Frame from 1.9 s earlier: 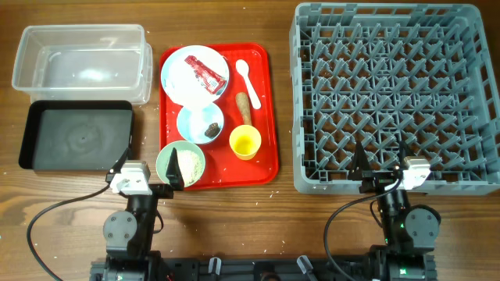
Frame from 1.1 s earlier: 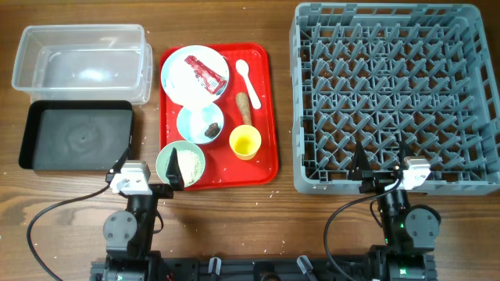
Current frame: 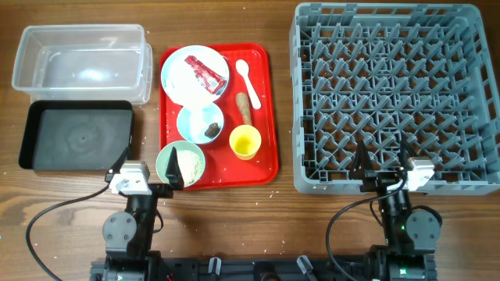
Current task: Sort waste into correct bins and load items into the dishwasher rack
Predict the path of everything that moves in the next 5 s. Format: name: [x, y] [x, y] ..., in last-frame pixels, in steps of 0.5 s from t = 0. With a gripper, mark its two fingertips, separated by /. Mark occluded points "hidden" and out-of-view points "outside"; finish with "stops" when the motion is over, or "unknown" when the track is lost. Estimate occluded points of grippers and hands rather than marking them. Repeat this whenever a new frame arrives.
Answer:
red wrapper: [205, 74] [205, 74] [204, 73] [203, 72] [202, 71] [202, 75] [202, 78] [164, 57] [123, 57] [115, 61] [114, 60]
white napkin: [192, 87] [192, 87] [193, 88] [194, 89] [195, 91] [197, 86] [198, 81] [164, 52] [117, 68] [107, 74] [107, 73]
robot's left gripper: [131, 148]/[173, 148] [127, 144]/[171, 145] [122, 103]/[168, 103] [161, 69]/[194, 62] [173, 95]/[199, 82] [177, 80]/[203, 67] [198, 72]/[198, 72] [182, 37]/[182, 37] [75, 45]/[93, 33] [78, 51]/[110, 29] [173, 56]/[212, 50]
robot's right gripper: [361, 141]/[401, 140] [361, 140]/[402, 139] [351, 128]/[396, 116] [341, 112]/[379, 103] [338, 116]/[374, 109] [338, 116]/[374, 109] [338, 116]/[374, 109] [338, 116]/[374, 109] [338, 116]/[374, 109] [338, 116]/[374, 109] [339, 112]/[374, 110]

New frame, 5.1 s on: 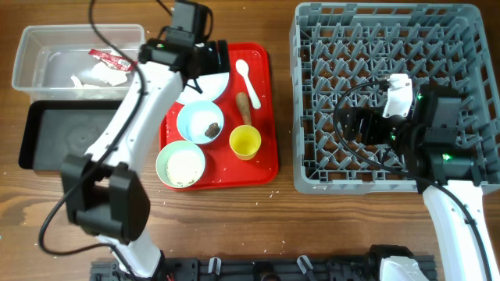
light blue bowl: [200, 123] [200, 123] [200, 123] [200, 123] [200, 123] [200, 123] [202, 124] [177, 122] [122, 122] [108, 114] [126, 105]
brown food scrap: [212, 130] [212, 130] [212, 130] [212, 130] hidden hidden hidden hidden [105, 128] hidden [87, 151]
robot's left gripper: [185, 61]/[224, 57] [203, 80]/[239, 81] [161, 80]/[196, 68] [155, 75]/[190, 65] [191, 65]/[226, 70] [217, 114]/[238, 111] [227, 124]/[231, 123] [211, 114]/[211, 114] [126, 102]/[126, 102] [96, 102]/[96, 102] [131, 83]/[131, 83]
robot's right gripper: [339, 112]/[374, 110] [338, 110]/[371, 109] [292, 77]/[323, 71] [238, 82]/[265, 78] [293, 72]/[324, 73] [333, 79]/[365, 89] [340, 93]/[373, 102] [340, 93]/[374, 102] [341, 94]/[376, 102] [341, 95]/[377, 103] [340, 99]/[376, 107]

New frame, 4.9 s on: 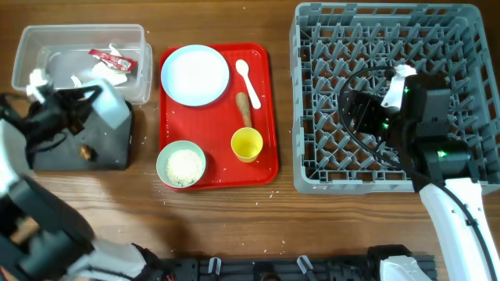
light blue bowl: [108, 103] [199, 113] [200, 122] stops
light green bowl: [180, 164] [180, 164] [180, 164] [179, 164] [177, 165] [169, 161] [136, 138] [113, 123] [105, 120] [97, 116] [91, 108]
white rice: [184, 167] [184, 167] [184, 167] [182, 168] [180, 168] [172, 164] [137, 140] [115, 129] [112, 135] [109, 141] [109, 140]
robot's left gripper: [104, 88]/[104, 88] [223, 110]/[223, 110] [210, 124]/[231, 124] [183, 137]/[209, 134] [192, 160]/[207, 157] [199, 165]/[199, 165] [179, 134]/[179, 134] [120, 110]/[120, 110] [90, 99]/[90, 99] [79, 103]/[79, 103] [76, 95]/[76, 95]

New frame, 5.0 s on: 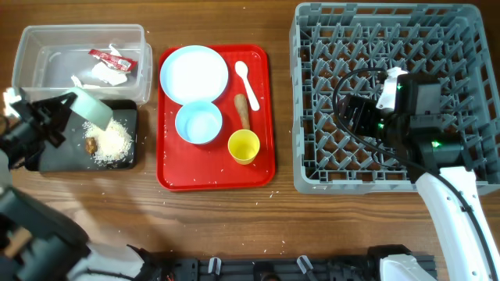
light green bowl: [91, 108] [154, 130] [172, 154] [182, 165] stops
robot's left gripper: [76, 95]/[76, 95] [167, 118]/[167, 118] [202, 159]/[202, 159] [194, 164]/[209, 162] [195, 151]/[212, 148] [198, 140]/[216, 137] [182, 137]/[203, 131] [181, 138]/[205, 131] [181, 136]/[205, 129] [173, 131]/[196, 123] [191, 129]/[212, 123]
robot's right gripper: [338, 105]/[375, 112] [338, 105]/[375, 112] [337, 111]/[375, 117] [337, 110]/[375, 117] [335, 105]/[372, 110] [278, 107]/[310, 102] [246, 118]/[276, 116] [247, 127]/[274, 126] [246, 135]/[271, 133] [251, 140]/[267, 140] [260, 109]/[283, 110]

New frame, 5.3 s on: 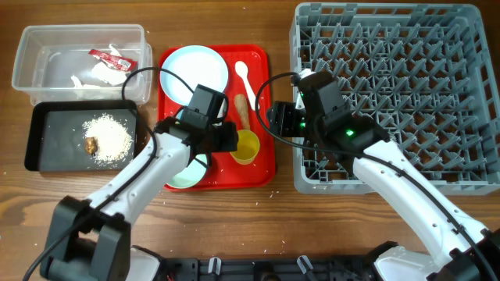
yellow cup: [244, 147] [233, 135] [217, 116] [214, 120] [214, 121] [211, 123] [236, 107] [291, 104] [340, 129] [350, 158] [339, 161]
robot's left gripper: [220, 138]/[237, 137] [235, 144]/[235, 144] [212, 118]/[212, 118] [214, 121]/[214, 121] [214, 121]/[214, 121] [213, 122]/[213, 122] [214, 123]/[213, 119] [204, 124]/[212, 118] [177, 127]/[194, 119] stops
robot's right gripper: [268, 113]/[291, 114] [268, 116]/[292, 116] [251, 113]/[268, 96] [243, 127]/[241, 93] [229, 144]/[222, 107] [225, 133]/[222, 109] [244, 124]/[239, 102] [289, 103]/[300, 99] [351, 143]/[376, 146] [342, 148]/[366, 150] [330, 148]/[366, 152]

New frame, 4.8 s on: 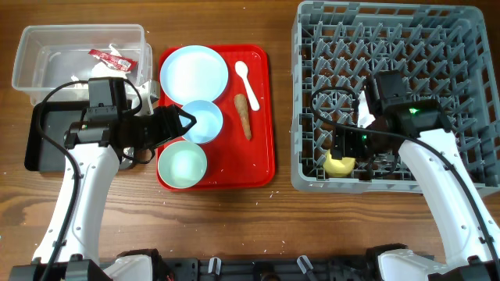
light blue bowl: [198, 123] [198, 123] [198, 123] [218, 104] [266, 71] [354, 16] [337, 17] [323, 34] [318, 46] [316, 51] [316, 51]
light green bowl: [183, 165] [183, 165] [183, 165] [179, 165] [177, 165] [177, 165] [177, 165] [177, 165] [177, 165] [186, 158] [314, 84]
robot's left gripper: [177, 129]/[195, 120] [173, 129]/[192, 121] [136, 135]/[158, 125] [122, 140]/[158, 122] stops
robot's right gripper: [332, 151]/[365, 154] [289, 91]/[318, 88] [218, 114]/[234, 113] [225, 125]/[225, 125] [331, 40]/[332, 40] [365, 17]/[365, 17] [342, 30]/[354, 26] [311, 31]/[331, 27] [210, 108]/[233, 105] [204, 157]/[205, 157] [359, 85]/[360, 85]

